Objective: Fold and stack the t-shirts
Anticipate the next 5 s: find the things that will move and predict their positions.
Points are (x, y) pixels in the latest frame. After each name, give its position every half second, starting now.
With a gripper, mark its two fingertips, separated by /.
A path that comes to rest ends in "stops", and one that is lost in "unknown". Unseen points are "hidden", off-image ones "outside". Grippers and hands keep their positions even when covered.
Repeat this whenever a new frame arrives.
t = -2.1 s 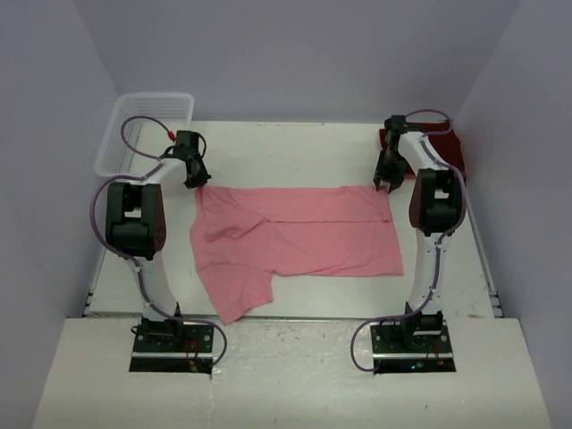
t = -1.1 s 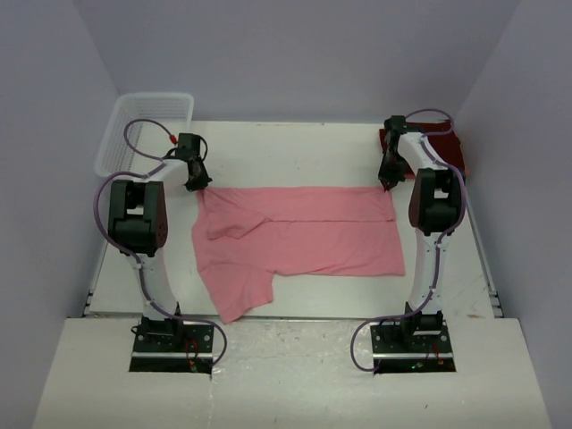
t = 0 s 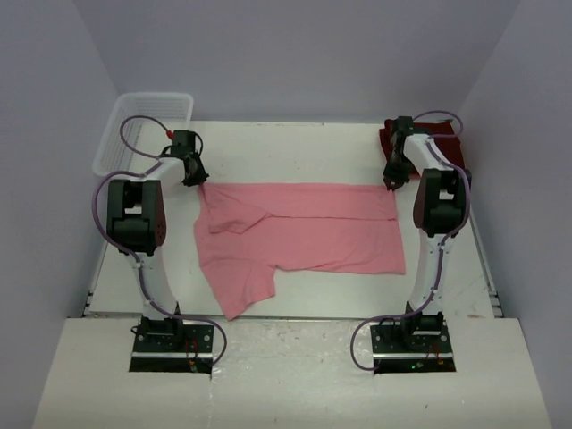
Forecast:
robot's left gripper: (200, 182)/(202, 181) (205, 171)/(219, 166) (226, 205)/(242, 204) (241, 229)/(253, 231) (250, 221)/(260, 222) (251, 222)/(255, 223) (251, 217)/(251, 217) (239, 202)/(239, 202) (218, 190)/(234, 190) (231, 206)/(237, 206) (228, 202)/(236, 202)
robot's right gripper: (390, 189)/(393, 190) (380, 173)/(394, 176) (352, 190)/(368, 192) (342, 196)/(357, 198) (342, 195)/(357, 197) (342, 195)/(356, 197) (341, 197)/(355, 199) (340, 198)/(354, 199) (337, 202)/(351, 204) stops

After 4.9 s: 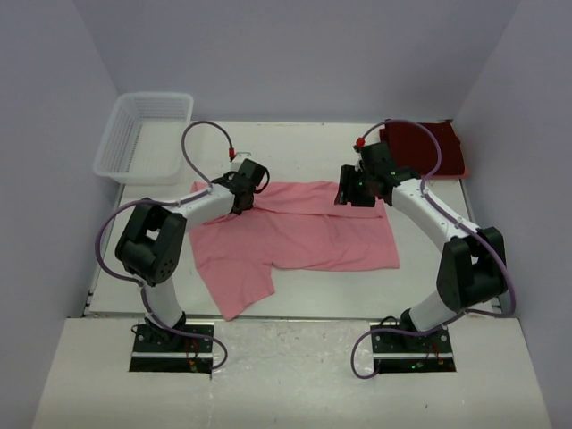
robot's left gripper: (230, 203)/(238, 203) (228, 205)/(236, 205) (231, 208)/(236, 208) (234, 208)/(235, 208) (242, 209)/(242, 209) (250, 224)/(250, 224) (247, 239)/(247, 239) (237, 230)/(257, 229) (223, 198)/(239, 194) (223, 189)/(240, 186) (224, 185)/(242, 181)
robot's right gripper: (336, 202)/(351, 203) (336, 202)/(351, 203) (336, 203)/(351, 205) (336, 203)/(351, 205) (335, 204)/(350, 205) (335, 204)/(350, 205) (336, 204)/(351, 205) (349, 186)/(367, 190) (367, 178)/(385, 181) (365, 182)/(379, 185) (364, 184)/(377, 187)

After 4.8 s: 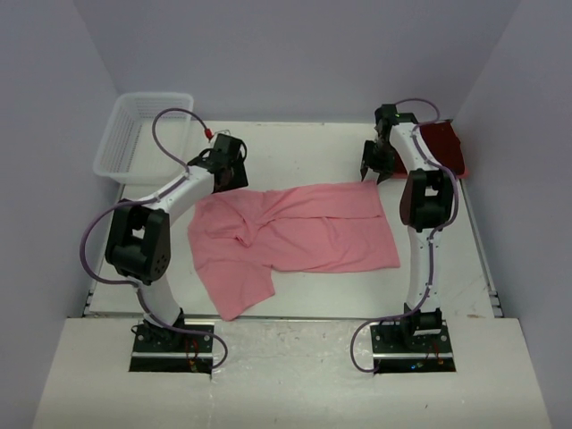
robot's left gripper: (224, 187)/(241, 184) (224, 198)/(241, 194) (256, 195)/(273, 195) (318, 186)/(320, 186) (348, 194)/(348, 194) (352, 198)/(352, 198) (367, 203)/(367, 203) (345, 195)/(353, 200) (340, 177)/(340, 177) (325, 189)/(325, 189) (335, 203)/(335, 203)
robot's right gripper: (364, 181)/(377, 184) (365, 186)/(378, 189) (364, 190)/(381, 195) (386, 172)/(386, 172) (393, 168)/(393, 168) (393, 172)/(393, 172) (387, 180)/(387, 180) (381, 181)/(381, 181) (378, 181)/(378, 181) (360, 191)/(360, 191) (363, 188)/(363, 188)

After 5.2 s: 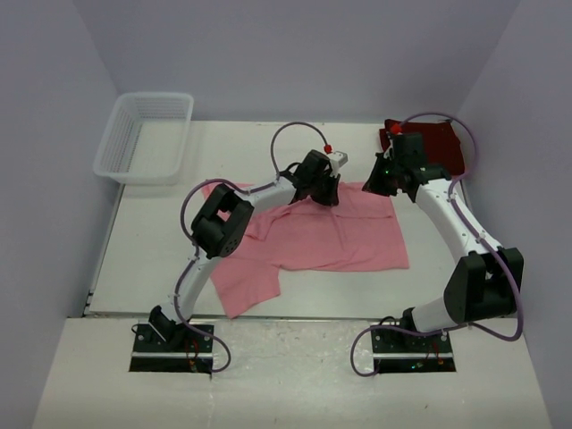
robot's left gripper: (338, 204)/(338, 204) (348, 205)/(348, 205) (343, 206)/(344, 206) (341, 199)/(344, 201) (267, 170)/(267, 170) (244, 182)/(244, 182) (229, 189)/(229, 189) (221, 195)/(221, 195) (211, 191)/(211, 191) (204, 181)/(208, 180) (196, 186)/(208, 182)
robot's right gripper: (364, 188)/(364, 188) (363, 189)/(363, 189) (362, 190)/(362, 190) (357, 192)/(357, 192) (360, 187)/(360, 187) (357, 187)/(357, 187) (356, 188)/(356, 188) (356, 188)/(356, 188) (347, 193)/(347, 193) (332, 198)/(332, 198) (332, 192)/(332, 192)

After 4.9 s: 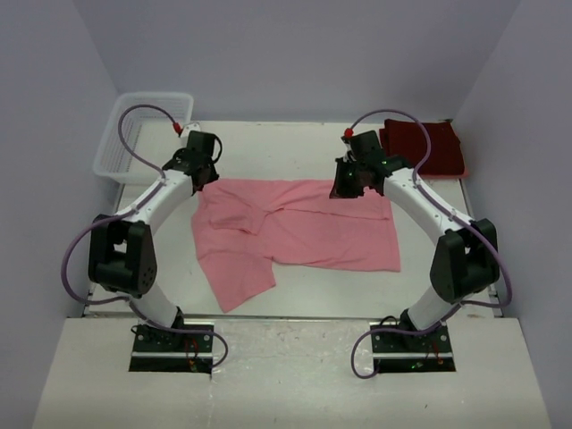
robot's left gripper: (199, 178)/(208, 175) (203, 211)/(218, 206) (210, 222)/(224, 217) (210, 226)/(224, 221) (210, 225)/(222, 220) (211, 227)/(221, 223) (212, 226)/(220, 223) (213, 226)/(220, 223) (213, 225)/(220, 222) (216, 221)/(218, 220) (216, 219)/(216, 219)
robot's right gripper: (331, 196)/(331, 196) (328, 188)/(328, 188) (328, 197)/(328, 197) (328, 200)/(328, 200) (328, 201)/(328, 201) (327, 202)/(327, 202) (327, 203)/(327, 203) (325, 205)/(325, 205) stops

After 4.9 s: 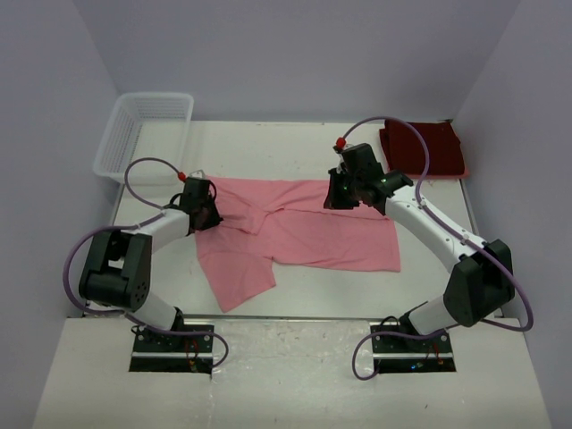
robot's left gripper: (217, 221)/(217, 221) (214, 217)/(214, 217) (221, 238)/(221, 238) (210, 238)/(220, 234) (214, 218)/(225, 213) (218, 224)/(229, 220) (219, 225)/(230, 222) (219, 225)/(230, 222) (215, 224)/(226, 220) (214, 222)/(224, 218) (213, 219)/(224, 215)
robot's right gripper: (324, 205)/(324, 205) (323, 207)/(323, 207) (322, 207)/(322, 207) (286, 217)/(290, 216) (256, 221)/(261, 219) (252, 231)/(256, 229) (252, 235)/(257, 233) (257, 231)/(262, 229) (255, 230)/(259, 228) (257, 230)/(257, 229) (266, 229)/(266, 229)

